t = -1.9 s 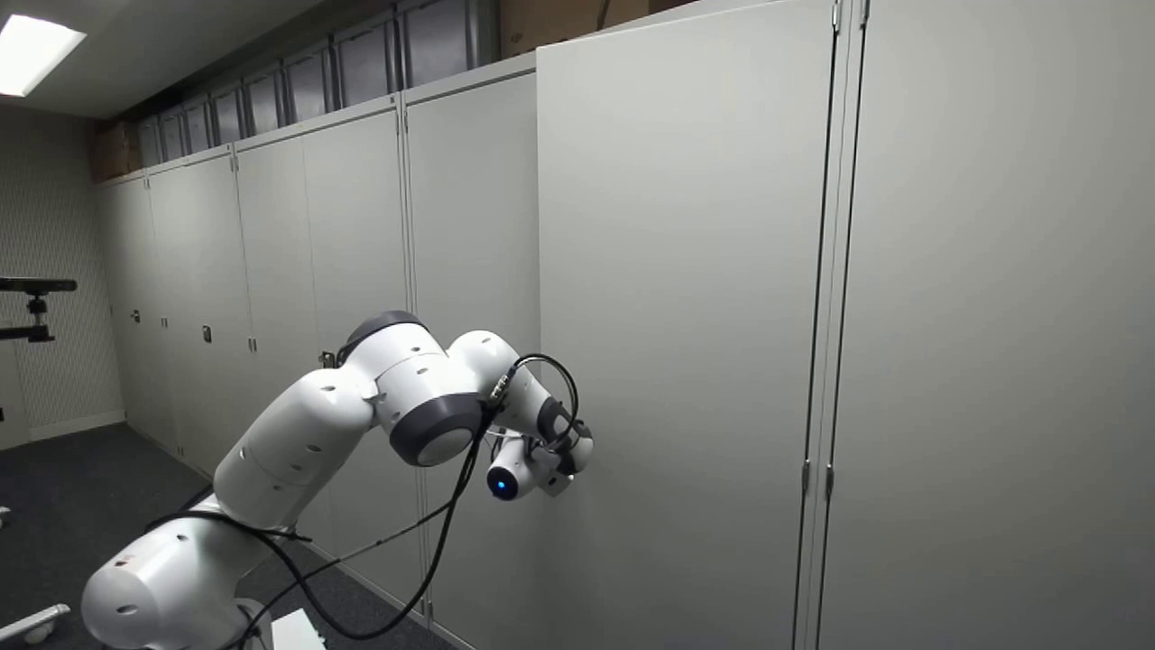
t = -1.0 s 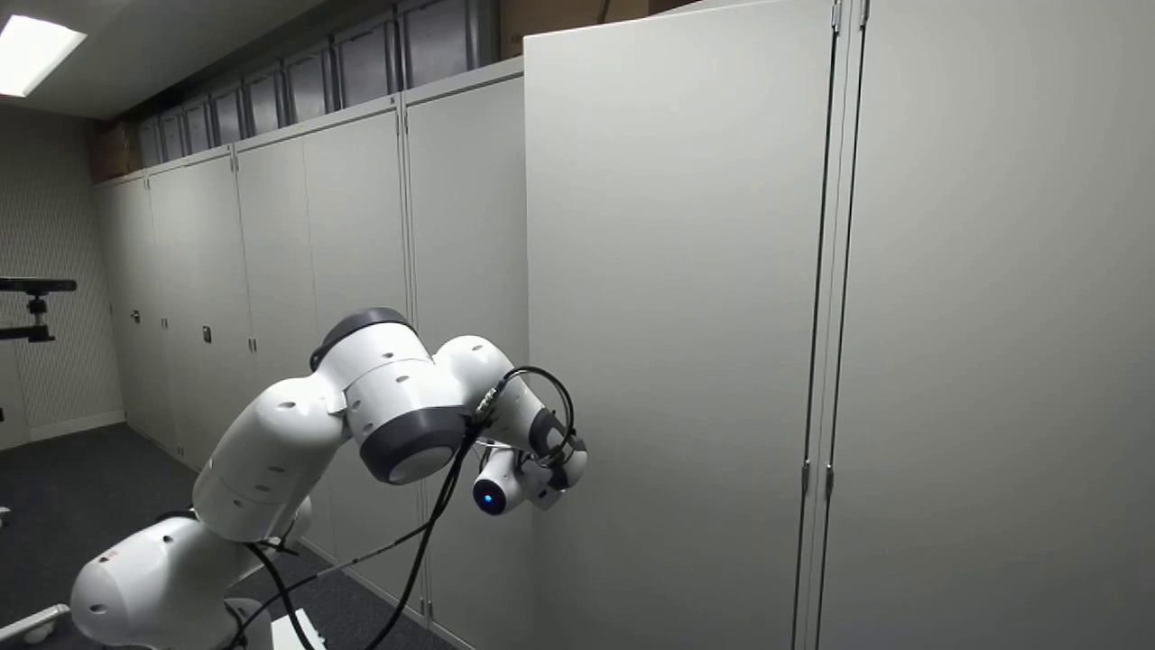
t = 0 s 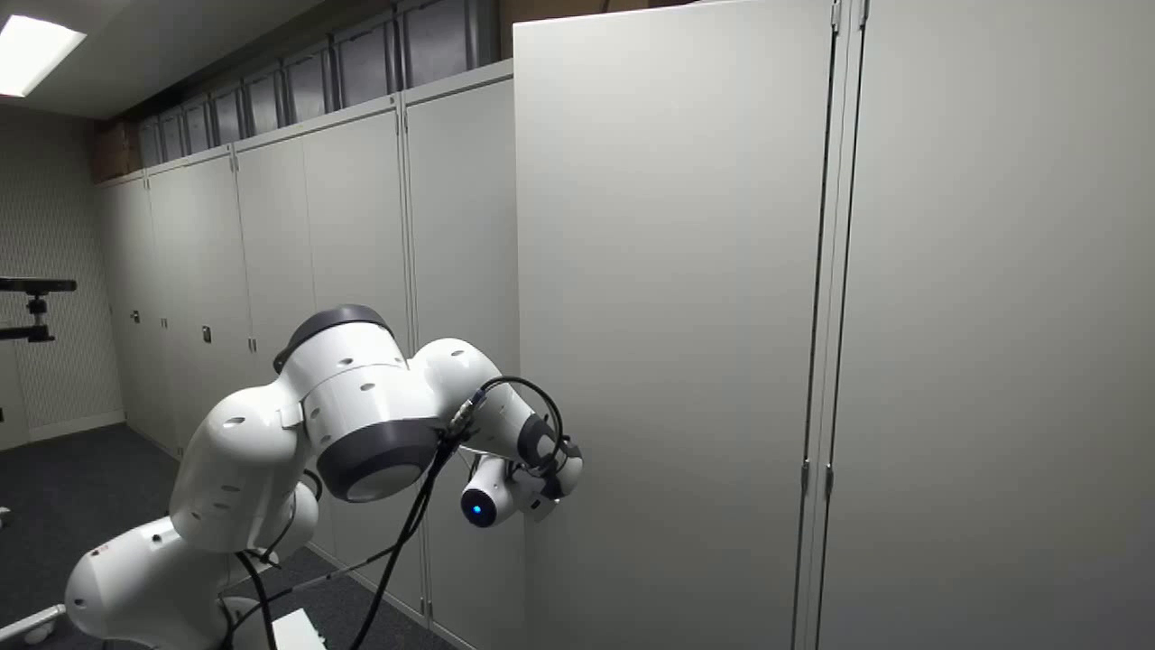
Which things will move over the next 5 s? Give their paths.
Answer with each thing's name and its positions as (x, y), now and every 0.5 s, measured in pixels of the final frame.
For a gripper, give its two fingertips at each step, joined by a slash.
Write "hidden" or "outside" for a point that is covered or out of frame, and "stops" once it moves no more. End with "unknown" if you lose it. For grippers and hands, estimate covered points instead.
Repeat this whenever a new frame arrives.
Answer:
gripper: (552, 460)/(552, 448) (551, 462)/(551, 450) (548, 464)/(546, 445) (524, 432)/(518, 398) (518, 429)/(508, 394) (510, 432)/(497, 398) (497, 438)/(480, 406) (482, 435)/(459, 409) (474, 418)/(447, 399) (471, 409)/(442, 397) (476, 402)/(449, 396)

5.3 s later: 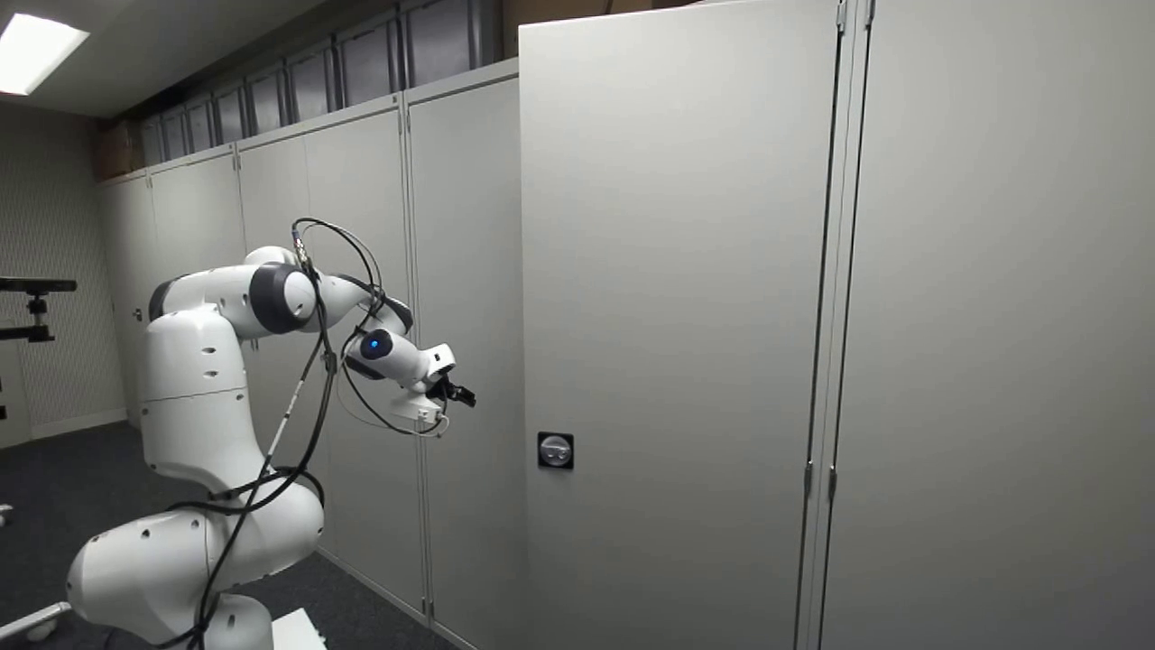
gripper: (475, 404)/(449, 400) (477, 405)/(451, 400) (477, 405)/(451, 400) (477, 405)/(451, 400) (477, 405)/(451, 400) (477, 406)/(451, 401) (492, 411)/(468, 409) (509, 425)/(488, 423) (517, 419)/(498, 419) (526, 416)/(509, 416) (533, 415)/(517, 415)

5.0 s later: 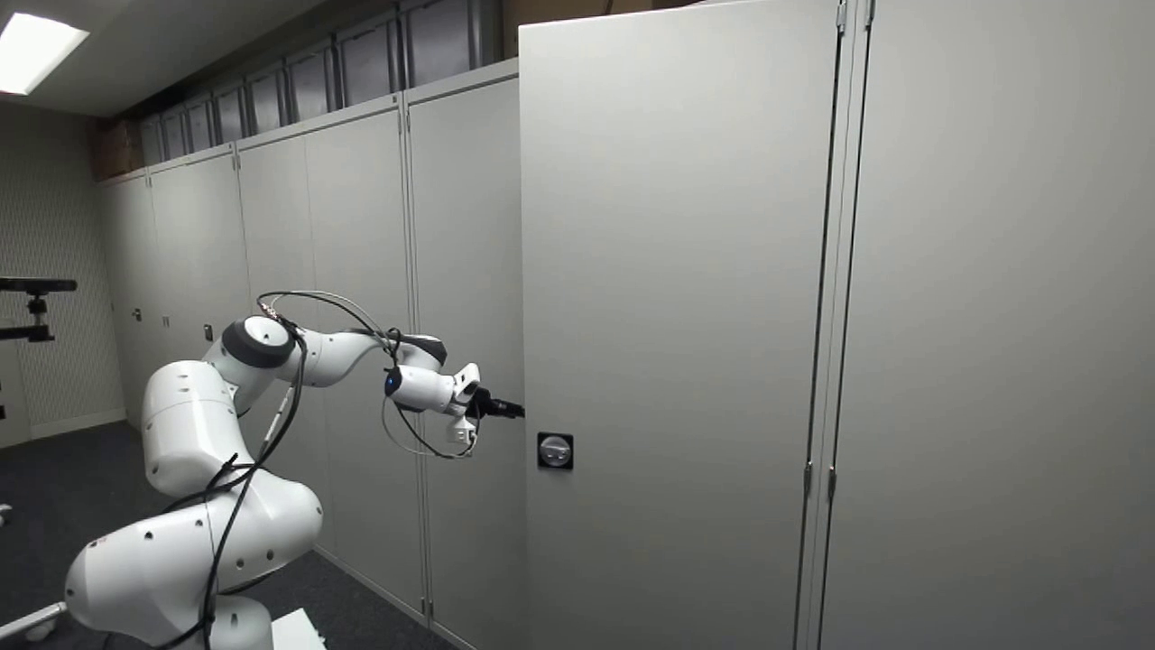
gripper: (533, 415)/(517, 415) (532, 413)/(517, 414) (530, 413)/(515, 413) (531, 418)/(516, 418) (531, 429)/(517, 428) (528, 440)/(516, 438) (526, 449)/(515, 446) (526, 454)/(516, 451) (525, 461)/(517, 457) (526, 472)/(521, 466) (528, 485)/(526, 477)

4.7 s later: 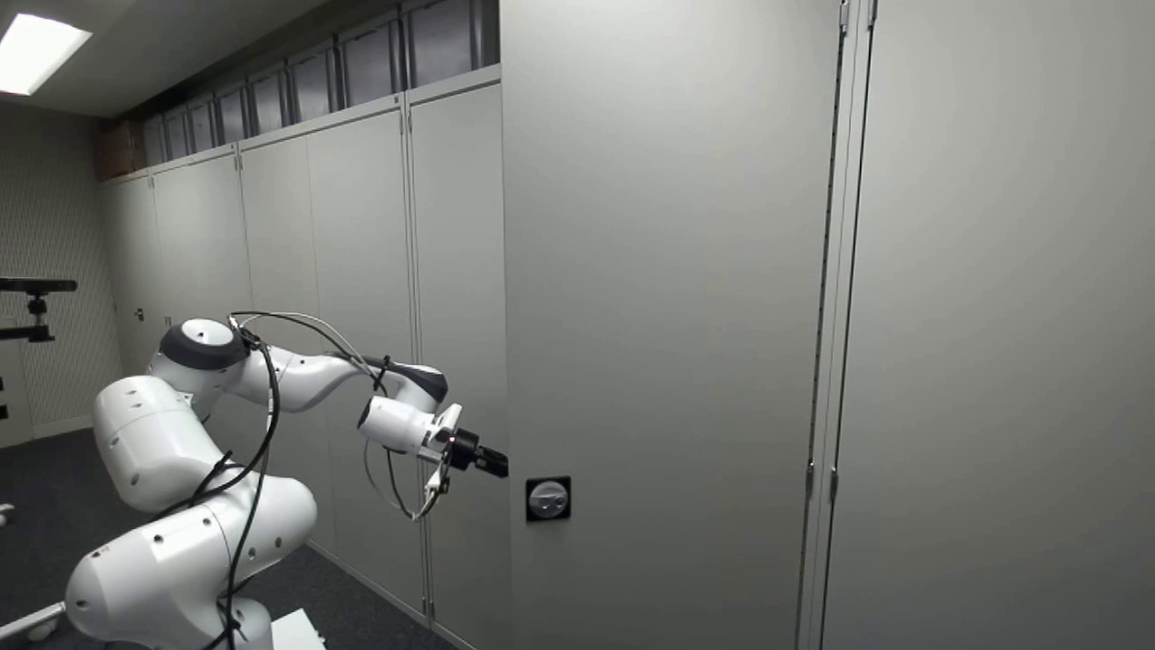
gripper: (527, 477)/(523, 470) (529, 489)/(527, 480) (531, 498)/(532, 488) (532, 509)/(536, 497) (530, 530)/(539, 516) (524, 555)/(540, 539) (521, 551)/(535, 535) (518, 540)/(528, 526) (521, 524)/(527, 510) (532, 491)/(536, 481) (545, 461)/(548, 452)

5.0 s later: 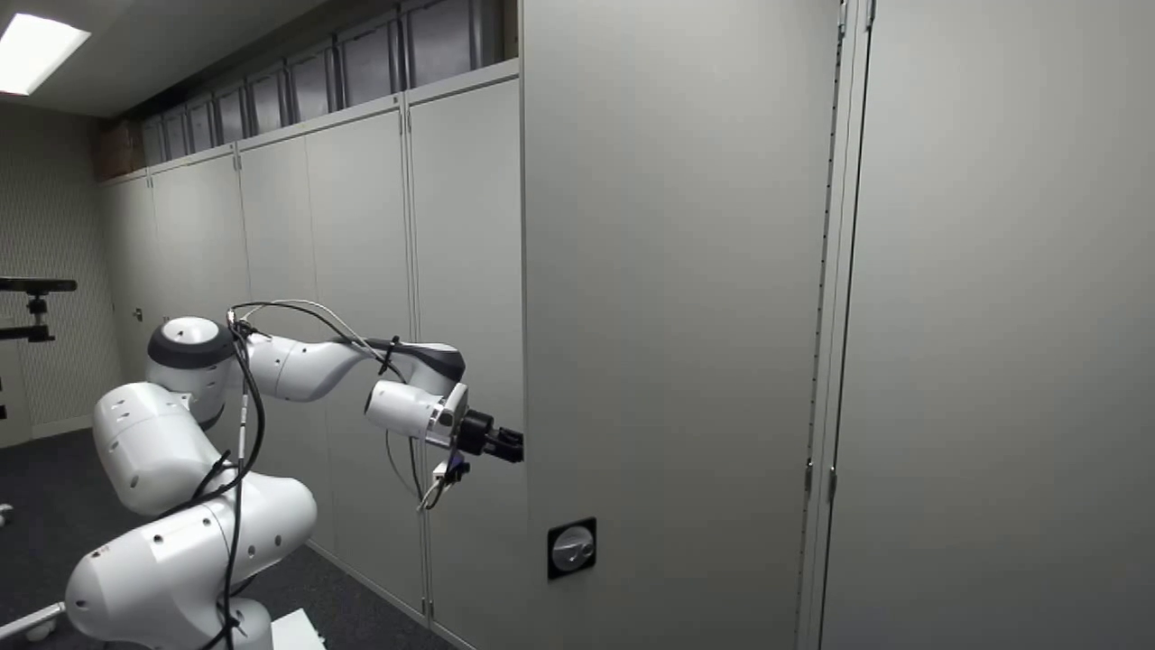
grey cabinet door: (670, 336) (672, 336) (675, 336) (678, 336) (682, 336) (686, 336) stops
gripper: (545, 461)/(548, 452) (562, 469)/(571, 458) (567, 477)/(579, 464) (569, 485)/(583, 472) (568, 500)/(586, 485) (569, 507)/(589, 492) (563, 530)/(590, 513) (554, 554)/(587, 535) (545, 568)/(583, 548) stops

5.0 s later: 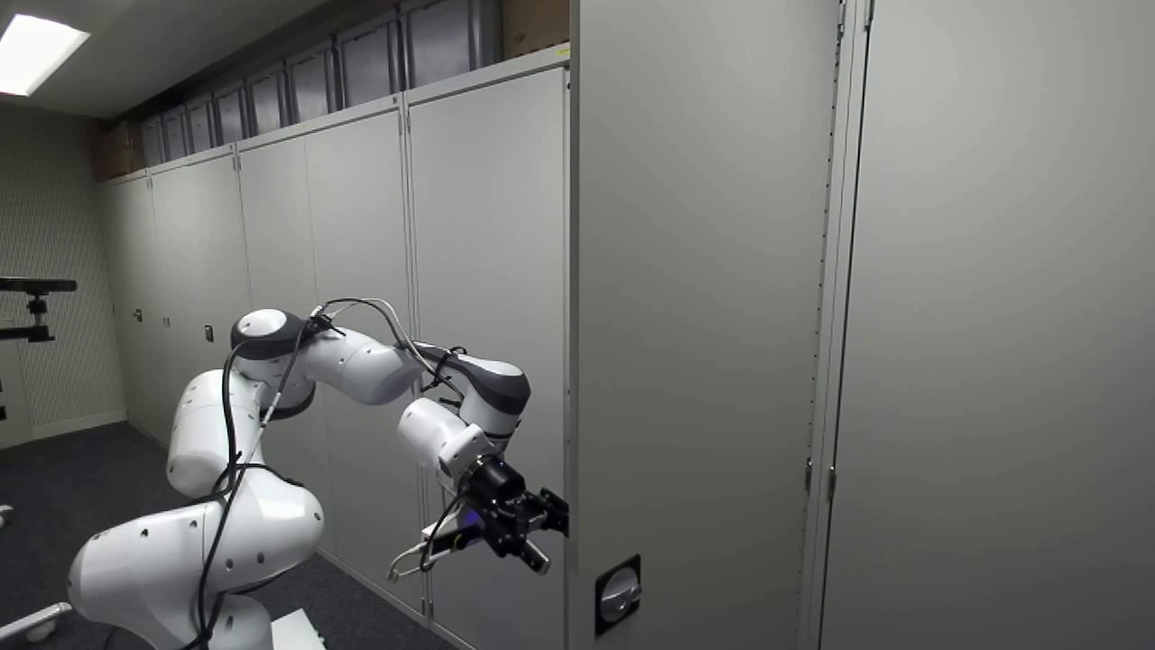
gripper: (547, 568)/(586, 547) (548, 568)/(588, 548) (551, 569)/(592, 548) (556, 573)/(598, 552) (567, 578)/(610, 554) (573, 581)/(619, 555) (571, 571)/(615, 545) (567, 493)/(594, 469) (546, 439)/(555, 419) (524, 395)/(520, 376) (531, 401)/(517, 377)

